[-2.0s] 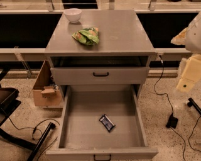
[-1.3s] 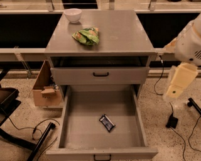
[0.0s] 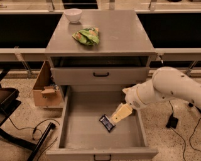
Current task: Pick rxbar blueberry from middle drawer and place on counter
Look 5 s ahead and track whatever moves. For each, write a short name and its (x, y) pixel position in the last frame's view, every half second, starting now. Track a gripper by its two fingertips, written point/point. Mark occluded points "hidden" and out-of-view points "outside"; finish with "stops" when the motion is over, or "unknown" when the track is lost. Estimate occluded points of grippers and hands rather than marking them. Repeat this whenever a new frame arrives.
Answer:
robot gripper with yellow fingers: (111, 122)/(123, 90) (109, 120)/(121, 89) (103, 124)/(115, 94) (104, 124)/(115, 98) (108, 122)/(118, 101) (107, 125)/(117, 106) (106, 129)/(116, 110) (101, 130)/(112, 113) (97, 131)/(109, 114) (99, 131)/(109, 116) (101, 130)/(109, 119)

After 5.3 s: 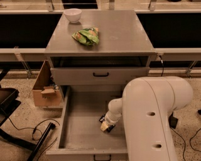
robot gripper with yellow fingers: (103, 130)/(109, 120) (98, 133)/(110, 117) (97, 135)/(111, 116) (95, 136)/(109, 117) (96, 136)/(109, 118) (98, 135)/(108, 120) stops

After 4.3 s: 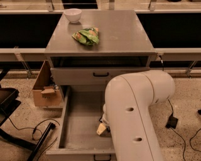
dark blue rxbar blueberry: (107, 123) (107, 123) (107, 123) (107, 123) (107, 123) (107, 123) (107, 123) (108, 123) (108, 124) (108, 122) (108, 116)
robot gripper with yellow fingers: (99, 134)/(109, 120) (99, 134)/(109, 120) (99, 134)/(109, 120) (98, 136)/(110, 118) (99, 135)/(109, 119) (100, 133)/(109, 120) (101, 132)/(109, 121) (103, 129)/(109, 122) (106, 127)/(109, 122) (106, 125)/(109, 120) (106, 119)/(110, 114)

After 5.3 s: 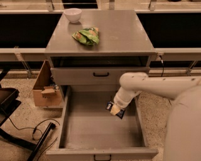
dark blue rxbar blueberry: (116, 110) (129, 97) (141, 83) (145, 73) (149, 63) (149, 61) (148, 47) (143, 40) (139, 33) (129, 19) (117, 21)
robot gripper with yellow fingers: (113, 114)/(117, 109) (126, 101)/(131, 96) (138, 86)/(142, 81) (141, 76)/(145, 71) (144, 65)/(149, 60) (144, 64)/(149, 58) (143, 50)/(148, 45) (138, 42)/(143, 38) (134, 34)/(139, 30) (125, 21)/(130, 17) (112, 23)/(117, 19)

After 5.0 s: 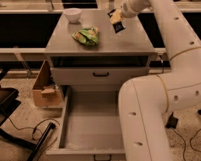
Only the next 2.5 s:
dark blue rxbar blueberry: (117, 21) (117, 22) (115, 22) (113, 39) stops
robot gripper with yellow fingers: (112, 23)/(117, 19) (112, 24)/(117, 20) (110, 24)/(117, 19) (103, 24)/(123, 13) (112, 17)/(132, 7) (121, 10)/(140, 1)

